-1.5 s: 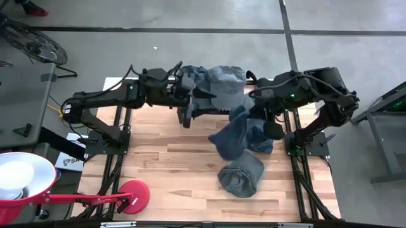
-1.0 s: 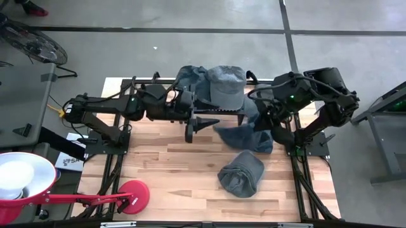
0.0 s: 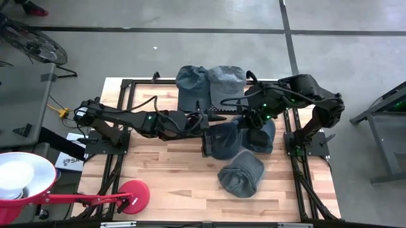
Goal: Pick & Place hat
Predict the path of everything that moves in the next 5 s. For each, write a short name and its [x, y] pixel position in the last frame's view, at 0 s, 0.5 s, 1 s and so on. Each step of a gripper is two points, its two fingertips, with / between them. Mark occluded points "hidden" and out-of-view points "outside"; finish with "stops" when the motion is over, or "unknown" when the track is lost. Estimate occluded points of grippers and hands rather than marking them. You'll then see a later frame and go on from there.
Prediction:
blue denim cap: [225, 139] [222, 137] [219, 135] [217, 133] [211, 129] [200, 114] [193, 95] [190, 89] [195, 88] [193, 89] [190, 91]
robot's left gripper: [227, 119]/[229, 132] [227, 117]/[230, 130] [227, 119]/[229, 129] [226, 121]/[227, 122] [219, 118]/[219, 118] [205, 99]/[205, 99] [197, 79]/[197, 79] [192, 71]/[192, 71] [198, 71]/[198, 71] [200, 69]/[200, 69] [191, 73]/[191, 73]
robot's right gripper: [237, 128]/[237, 128] [230, 127]/[230, 127] [228, 126]/[228, 126] [228, 125]/[228, 124] [229, 123]/[229, 117] [237, 111]/[238, 102] [238, 100]/[240, 92] [238, 95]/[242, 88] [238, 93]/[242, 86] [239, 94]/[243, 87] [241, 96]/[244, 89]

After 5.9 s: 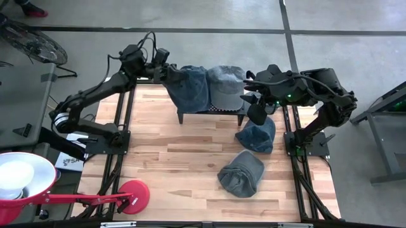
blue denim cap: [187, 89] [188, 91] [190, 90] [192, 90] [190, 89] [190, 89] [193, 88] [195, 88] stops
robot's left gripper: [189, 75]/[189, 75] [190, 76]/[190, 76] [193, 76]/[193, 76] [194, 76]/[194, 76] [193, 74]/[193, 74] [191, 73]/[191, 73] [195, 74]/[195, 74] [196, 67]/[196, 67] [193, 64]/[194, 64] stops

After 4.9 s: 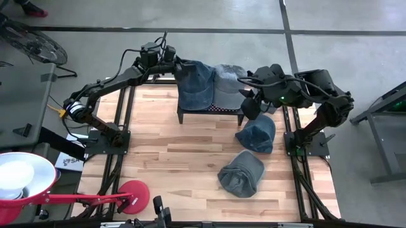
gray baseball cap: [241, 174] [241, 174] [241, 174] [241, 174] [241, 174] [241, 174] [241, 174] [241, 174] [240, 174] [239, 173] [236, 164]
robot's left gripper: [193, 63]/[195, 66] [191, 58]/[195, 63] [188, 47]/[192, 54] [192, 53]/[194, 62] [196, 60]/[197, 69] [196, 62]/[198, 71] [196, 66]/[198, 74] [196, 66]/[198, 74] [196, 66]/[198, 74] [196, 66]/[198, 74] [198, 71]/[196, 80]
robot's right gripper: [240, 92]/[245, 85] [239, 90]/[246, 82] [242, 93]/[249, 86] [239, 124]/[245, 117] [245, 168]/[253, 164] [246, 190]/[254, 189] [251, 190]/[260, 189] [250, 193]/[259, 192] [248, 190]/[255, 189] [251, 189]/[252, 189] [244, 173]/[244, 173]

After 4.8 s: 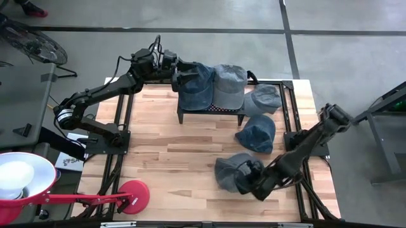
gray baseball cap: [238, 172] [236, 146] [233, 130] [235, 136] [237, 136] [236, 136] [235, 135] [234, 135] [226, 135] [218, 135] [215, 134]
robot's left gripper: [197, 67]/[198, 75] [197, 75]/[191, 88] [209, 89]/[207, 105] [210, 113]/[207, 124] [212, 122]/[208, 127] [215, 128]/[212, 130] [213, 129]/[213, 129] [213, 127]/[213, 127] [212, 126]/[212, 126] [211, 123]/[211, 123] [212, 122]/[212, 122]
robot's right gripper: [245, 183]/[245, 183] [248, 157]/[248, 157] [250, 139]/[250, 139] [255, 144]/[255, 144] [257, 144]/[257, 144] [257, 144]/[257, 144] [256, 142]/[256, 142] [257, 144]/[256, 142] [266, 156]/[265, 152] [261, 147]/[260, 142] [254, 139]/[253, 132]

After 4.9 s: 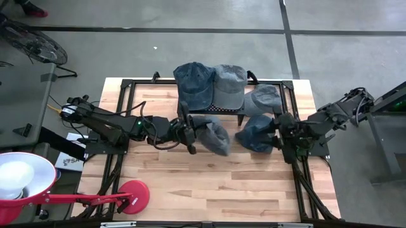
gray baseball cap: [211, 134] [228, 132] [222, 124] [220, 119] [220, 118] [219, 118] [220, 120] [232, 120] [241, 111] [236, 100] [230, 92]
robot's left gripper: [212, 122]/[212, 122] [213, 120]/[213, 120] [213, 108]/[213, 108] [212, 104]/[212, 104] [212, 104]/[212, 104] [212, 104]/[212, 104] [212, 104]/[212, 104] [210, 102]/[212, 107] [207, 110]/[208, 117] [207, 119]/[207, 127] [207, 128]/[205, 135]
robot's right gripper: [255, 141]/[254, 135] [248, 137]/[248, 130] [235, 135]/[237, 121] [226, 131]/[229, 117] [226, 129]/[229, 116] [227, 126]/[227, 123] [228, 125]/[228, 124] [236, 114]/[237, 114] [248, 101]/[248, 100] [235, 90]/[234, 89] [229, 77]/[229, 77]

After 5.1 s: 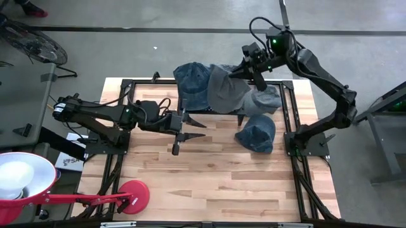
robot's right gripper: [229, 76]/[229, 75] [229, 68]/[229, 68] [229, 66]/[229, 65] [227, 65]/[227, 65] [231, 68]/[232, 67] [234, 66]/[234, 66] [237, 67]/[237, 66] [236, 71]/[236, 71] [243, 77]/[243, 77] [240, 73]/[239, 73] [237, 69]/[236, 69]

